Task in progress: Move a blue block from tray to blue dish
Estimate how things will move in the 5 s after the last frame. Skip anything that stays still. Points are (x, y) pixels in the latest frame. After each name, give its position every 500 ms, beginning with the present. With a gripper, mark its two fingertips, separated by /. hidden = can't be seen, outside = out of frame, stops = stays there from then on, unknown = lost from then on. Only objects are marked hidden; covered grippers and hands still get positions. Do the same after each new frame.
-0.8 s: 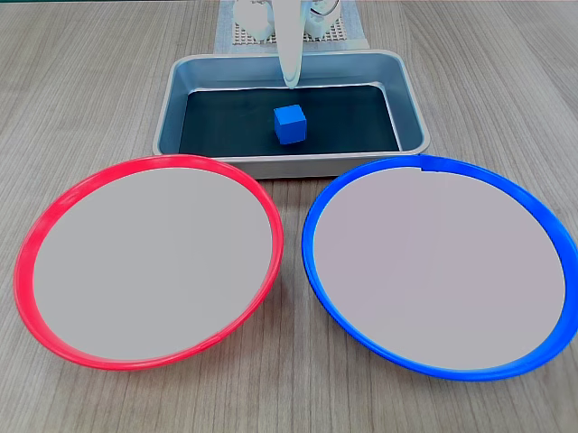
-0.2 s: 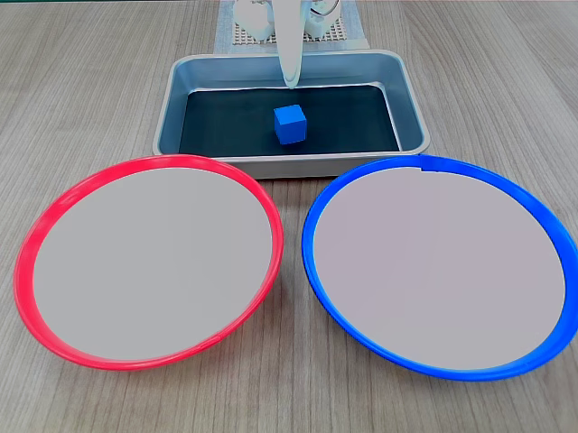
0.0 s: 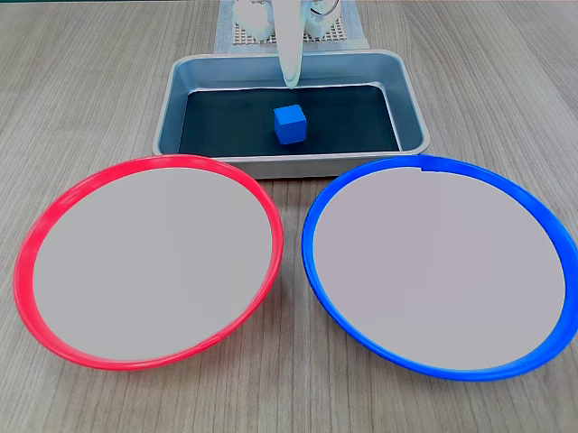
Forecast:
blue block: (290, 124) (290, 124) (290, 124) (290, 124) (290, 124) (309, 116) (358, 94) (407, 73) (434, 224) (445, 271) (450, 276)
white robot gripper: (290, 88)/(294, 88) (290, 88)/(294, 88) (290, 88)/(294, 88) (287, 88)/(295, 89) (259, 95)/(302, 97) (267, 99)/(328, 99) (326, 99)/(383, 93) (385, 100)/(437, 86) (415, 239)/(461, 235) (383, 164)/(405, 164) (325, 83)/(329, 83)

